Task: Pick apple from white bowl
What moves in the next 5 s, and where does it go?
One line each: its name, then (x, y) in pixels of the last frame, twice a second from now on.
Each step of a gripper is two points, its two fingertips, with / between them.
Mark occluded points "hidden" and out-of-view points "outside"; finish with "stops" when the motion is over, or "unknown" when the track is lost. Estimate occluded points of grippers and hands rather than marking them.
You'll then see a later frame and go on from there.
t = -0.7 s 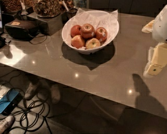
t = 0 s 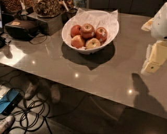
robot gripper: (144, 73)/(142, 29) (132, 61)/(131, 23) (128, 55)/(128, 19) (121, 52)/(127, 20) (116, 49)/(126, 19) (113, 46)/(124, 17) (104, 46)/(118, 16) (96, 38)/(108, 15) (91, 35)/(102, 15) (88, 36)/(100, 15) (89, 37)/(99, 17)

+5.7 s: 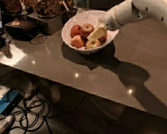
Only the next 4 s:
red apple: (88, 31) (88, 31) (88, 31) (88, 31) (87, 31) (87, 31) (88, 30) (86, 29) (83, 25)
robot gripper: (89, 39)/(98, 20) (88, 41)/(97, 22) (86, 41)/(95, 23) (84, 41)/(93, 25) (84, 39)/(91, 27) (84, 39)/(91, 27) (84, 38)/(91, 26) (83, 38)/(90, 25) (81, 35)/(87, 21)

